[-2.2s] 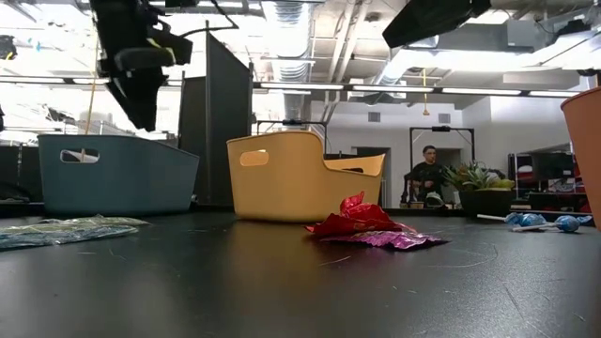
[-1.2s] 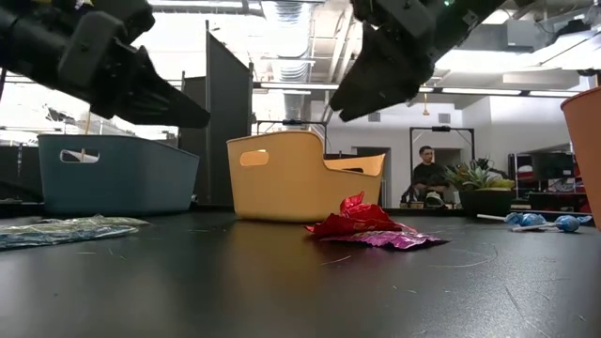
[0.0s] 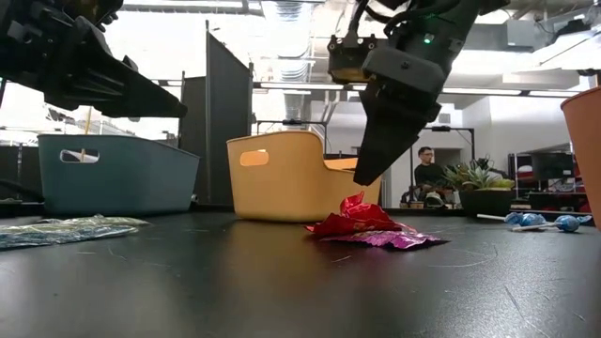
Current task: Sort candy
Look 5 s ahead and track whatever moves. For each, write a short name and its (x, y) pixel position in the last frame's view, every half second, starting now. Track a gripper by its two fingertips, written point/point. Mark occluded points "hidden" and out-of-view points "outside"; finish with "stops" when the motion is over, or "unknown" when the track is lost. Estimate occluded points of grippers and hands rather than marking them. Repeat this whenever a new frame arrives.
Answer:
crumpled red candy packet: (355, 214) (352, 217) (335, 220) (325, 215) (307, 184) (288, 126) (318, 63) (343, 51) (312, 91) hidden hidden
flat red candy packet: (359, 227) (358, 227) (347, 227) (338, 229) (332, 232) stops
robot's right gripper: (356, 178)/(363, 179) (356, 195)/(363, 196) (337, 225)/(346, 223) (333, 218)/(334, 218) (306, 180)/(306, 180) (279, 128)/(280, 128) (329, 62)/(329, 62) (342, 49)/(342, 49) (314, 95)/(314, 95) (295, 106)/(297, 107) (306, 118)/(316, 125)

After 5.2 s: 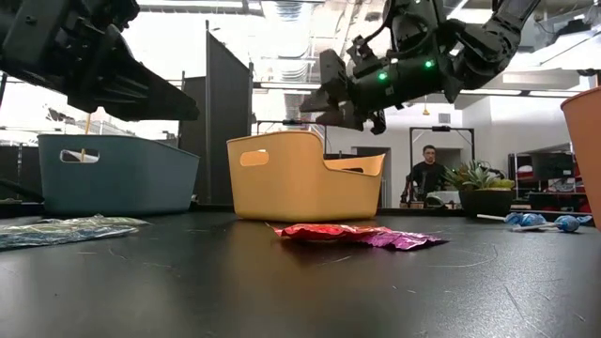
blue lollipop: (509, 219) (509, 219) (509, 219) (509, 219) (509, 219) (509, 219) (509, 219) (509, 219) (509, 219) (504, 201) (497, 172)
robot's left gripper: (198, 113)/(194, 107) (208, 122)/(208, 114) (219, 115)/(221, 108) (228, 122)/(230, 115) (224, 125)/(224, 118) (229, 113)/(230, 109) (234, 125)/(231, 124) (223, 120)/(218, 116) (220, 118)/(215, 115) stops
robot's right gripper: (300, 108)/(317, 120) (311, 4)/(323, 23) outside/(376, 23) (353, 9)/(355, 38) (308, 18)/(313, 38) (305, 60)/(311, 72) (375, 135)/(370, 140) (477, 147)/(470, 146) (499, 199)/(488, 194) (498, 228)/(488, 223) (488, 218)/(487, 217)

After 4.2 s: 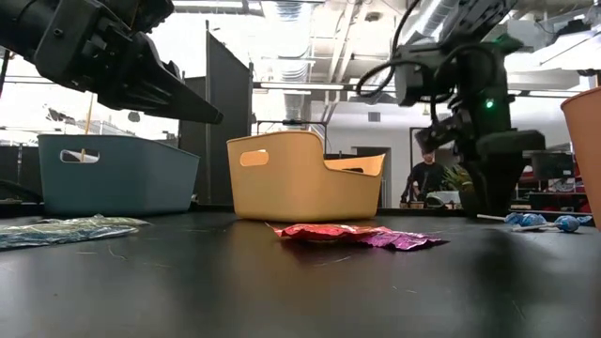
blue lollipop: (509, 219) (501, 189) (494, 160) hidden hidden hidden hidden hidden hidden hidden hidden
robot's left gripper: (220, 118)/(215, 116) (219, 121)/(213, 119) (219, 121)/(214, 119) (220, 122)/(215, 120) (229, 126)/(225, 128) (227, 128)/(211, 127) (218, 158)/(203, 158) (242, 133)/(223, 129) (270, 188)/(250, 192) (289, 176)/(266, 179) (327, 219)/(312, 229)
robot's right gripper: (499, 214)/(487, 208) (496, 228)/(490, 226) (477, 181)/(477, 181) (537, 17)/(537, 17) outside outside outside outside outside outside outside

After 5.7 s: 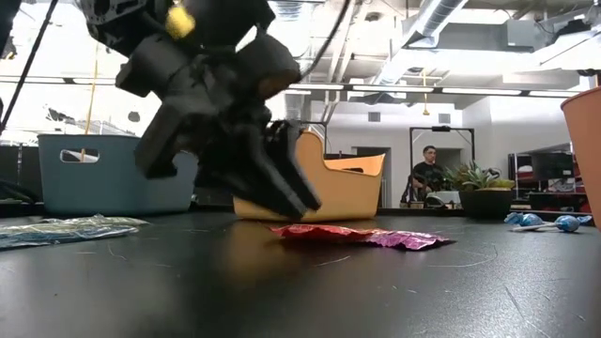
flat red candy packet: (325, 232) (325, 232) (326, 232) (320, 165) (311, 100) (301, 104) hidden hidden hidden hidden hidden
robot's left gripper: (313, 204)/(296, 213) (298, 220)/(281, 229) (299, 231)/(285, 242) (293, 235)/(292, 235) (297, 71)/(297, 71) (291, 111)/(292, 111) (273, 99)/(278, 101) (173, 99)/(168, 91) (75, 193)/(40, 195) (89, 226)/(23, 241) (90, 220)/(44, 232)

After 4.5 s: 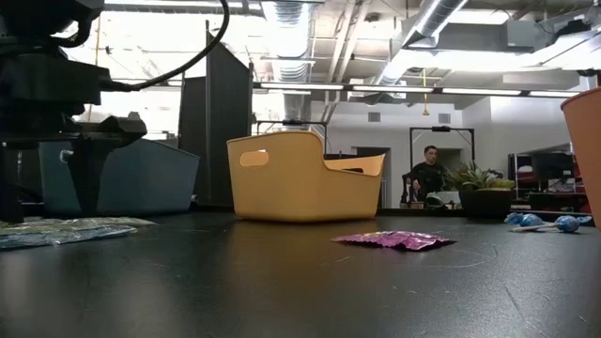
yellow-green candy packet: (52, 228) (53, 226) (53, 222) (46, 216) (72, 178) (136, 105) (127, 88) hidden hidden hidden hidden
robot's left gripper: (89, 226)/(23, 241) (90, 220)/(44, 232) (84, 242)/(17, 260) (47, 242)/(43, 243) (80, 177)/(80, 177) (159, 98)/(159, 98) (133, 93)/(133, 93) (125, 104)/(130, 114) (192, 95)/(192, 91) (179, 81)/(165, 63) (174, 91)/(159, 75)
robot's right gripper: outside outside outside outside outside outside outside outside outside (411, 93)/(416, 106) (487, 157)/(487, 163)

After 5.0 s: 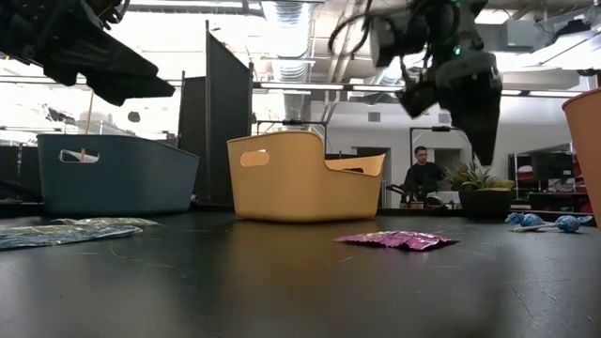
blue lollipop: (534, 222) (534, 222) (534, 222) (534, 222) (534, 222) (534, 222) (533, 222) (526, 206) (507, 192) hidden hidden
blue lollipop: (561, 224) (561, 224) (561, 224) (561, 224) (561, 224) (562, 224) (566, 224) (564, 226) (548, 225) stops
robot's left gripper: (174, 91)/(159, 75) (169, 95)/(153, 79) (169, 96)/(153, 81) (168, 100)/(151, 85) (167, 101)/(151, 87) (166, 105)/(149, 92) stops
robot's right gripper: (487, 157)/(487, 163) (455, 168)/(448, 178) (424, 172)/(407, 184) (426, 199)/(413, 198) (506, 172)/(495, 170) (528, 209)/(512, 198) (534, 226)/(524, 216) (513, 216)/(513, 216) (455, 161)/(455, 161) outside outside

